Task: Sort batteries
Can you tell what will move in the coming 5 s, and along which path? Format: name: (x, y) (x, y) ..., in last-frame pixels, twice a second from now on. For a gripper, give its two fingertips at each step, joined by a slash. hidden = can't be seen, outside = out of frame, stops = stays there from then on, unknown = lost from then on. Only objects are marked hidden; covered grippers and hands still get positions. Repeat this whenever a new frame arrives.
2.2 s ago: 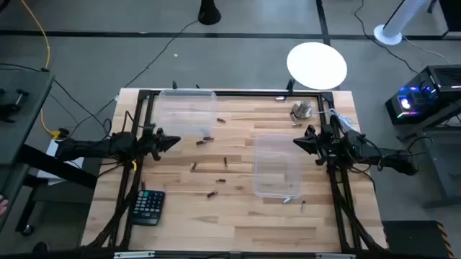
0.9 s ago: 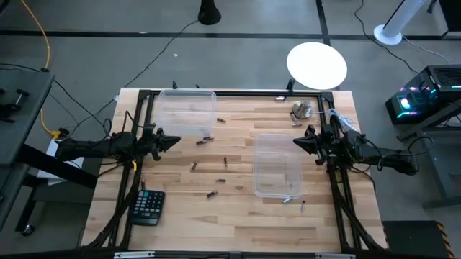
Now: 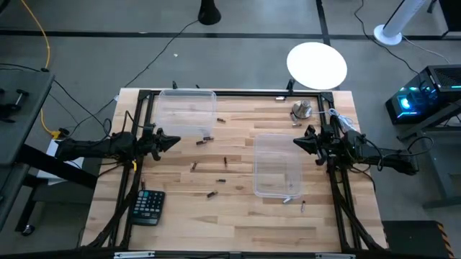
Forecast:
robot's left gripper: (180, 139)/(180, 139) (180, 139)/(180, 139) (180, 139)/(180, 139) (180, 139)/(180, 139) (177, 131)/(177, 131) (195, 148)/(195, 148) (199, 174)/(201, 177) (191, 161)/(197, 167) (191, 163)/(192, 164) (197, 124)/(197, 124) (190, 111)/(192, 114)
robot's right gripper: (293, 141)/(293, 141) (293, 141)/(293, 141) (293, 141)/(293, 141) (293, 141)/(293, 141) (293, 141)/(293, 141) (293, 141)/(293, 141) (308, 116)/(308, 116) (306, 116)/(306, 116) (313, 112)/(313, 112) (313, 106)/(313, 106) (288, 93)/(288, 92)

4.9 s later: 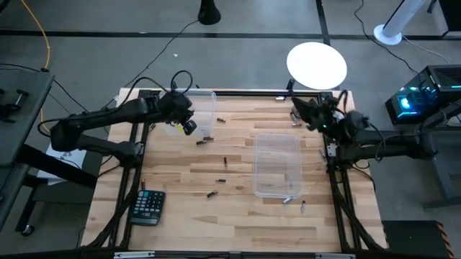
robot's left gripper: (191, 113)/(192, 114) (192, 115)/(196, 124) (209, 163)/(206, 174) (224, 177)/(222, 187) (220, 175)/(220, 178) (208, 134)/(208, 134) (175, 113)/(178, 116) (167, 152)/(173, 158) (138, 186)/(147, 191) (139, 183)/(150, 184) (141, 182)/(151, 181)
robot's right gripper: (291, 97)/(291, 97) (264, 106)/(266, 103) (260, 128)/(263, 119) (269, 125)/(273, 116) (270, 124)/(274, 114) (268, 117)/(273, 109) (264, 109)/(269, 100) (264, 108)/(269, 100) (265, 103)/(271, 95) stops

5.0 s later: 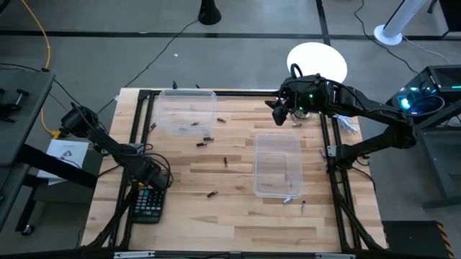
clear plastic container: (187, 113) (187, 113) (187, 113) (187, 113) (187, 113) (187, 113) (192, 113) (200, 113) stops
black and copper battery: (194, 124) (194, 124) (194, 124) (194, 124) (194, 124) (194, 124) (198, 123) (204, 122) (207, 122) stops
black and copper battery: hidden hidden hidden hidden hidden (189, 117) (191, 119) (197, 118) (203, 120) (208, 121) (208, 122)
black and copper battery: (221, 120) (221, 120) (221, 120) (221, 120) (221, 120) (221, 120) (225, 120) (231, 119) (232, 117) stops
robot's left gripper: (141, 182)/(151, 181) (154, 178)/(162, 177) (160, 174)/(162, 174) (174, 129)/(175, 129) (174, 105)/(179, 107) (143, 96)/(150, 97) (155, 108)/(155, 108) (156, 107)/(156, 107) (146, 108)/(146, 108) (151, 122)/(151, 122) (153, 124)/(156, 125)

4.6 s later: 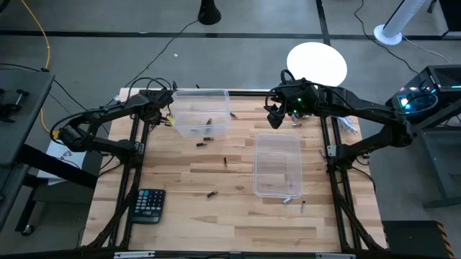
black and copper battery: (210, 122) (209, 123) (209, 123) (208, 122) (203, 118) (197, 114) (197, 113) (197, 112) (200, 115) (202, 118) (202, 119)
black and copper battery: (209, 121) (208, 122) (208, 123) (203, 120) (194, 114) (189, 111) stops
black and copper battery: (153, 127) (153, 127) (153, 127) (154, 127) (155, 130) (154, 132) (152, 135) (152, 138) (156, 140) (156, 140) hidden
robot's left gripper: (154, 120)/(154, 120) (153, 124)/(157, 125) (152, 124)/(159, 127) (151, 127)/(157, 129) (149, 120)/(156, 122) (153, 128)/(159, 130) (157, 132)/(160, 133) (159, 128)/(159, 128) (155, 130)/(155, 130) (153, 139)/(158, 138) (154, 143)/(159, 142)

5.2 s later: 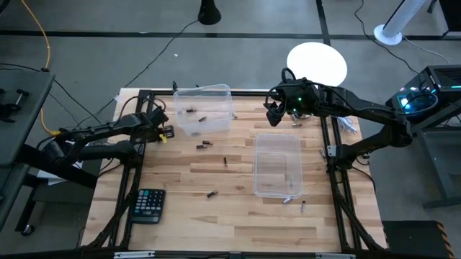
robot's left gripper: (160, 139)/(161, 138) (161, 88)/(163, 88) (201, 105)/(204, 107) (198, 143)/(199, 152) (202, 150)/(202, 158) (202, 147)/(204, 154) (207, 147)/(207, 148) (201, 105)/(205, 112) (220, 141)/(217, 150) (208, 141)/(208, 149) (213, 157)/(213, 158)

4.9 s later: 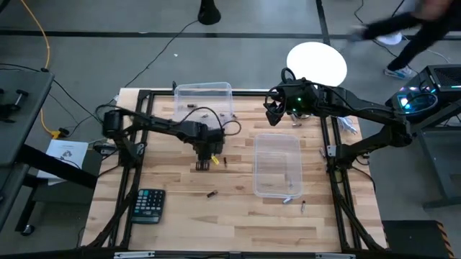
black and copper battery: (204, 117) (206, 121) (208, 125) (208, 126) (208, 126) (208, 126) (208, 126) (208, 126) (208, 126) (208, 126) hidden
black and copper battery: hidden hidden (215, 192) hidden hidden hidden (209, 178) (208, 172) hidden hidden hidden
black and copper battery: (212, 194) (212, 197) (212, 199) (212, 199) hidden hidden hidden (204, 105) (204, 105) (204, 105) hidden
robot's left gripper: (208, 155)/(208, 157) (213, 111)/(213, 111) (205, 166)/(204, 171) (216, 182)/(214, 193) (220, 175)/(218, 184) (217, 148)/(217, 149) (197, 101)/(200, 106) (202, 142)/(204, 153) (206, 169)/(208, 179) (207, 164)/(209, 171) (213, 125)/(214, 126)
robot's right gripper: (264, 105)/(271, 99) (264, 105)/(271, 98) (263, 107)/(270, 100) (258, 127)/(262, 119) (258, 139)/(264, 132) (255, 145)/(261, 138) (256, 144)/(262, 136) (262, 152)/(268, 143) (263, 151)/(269, 143) stops

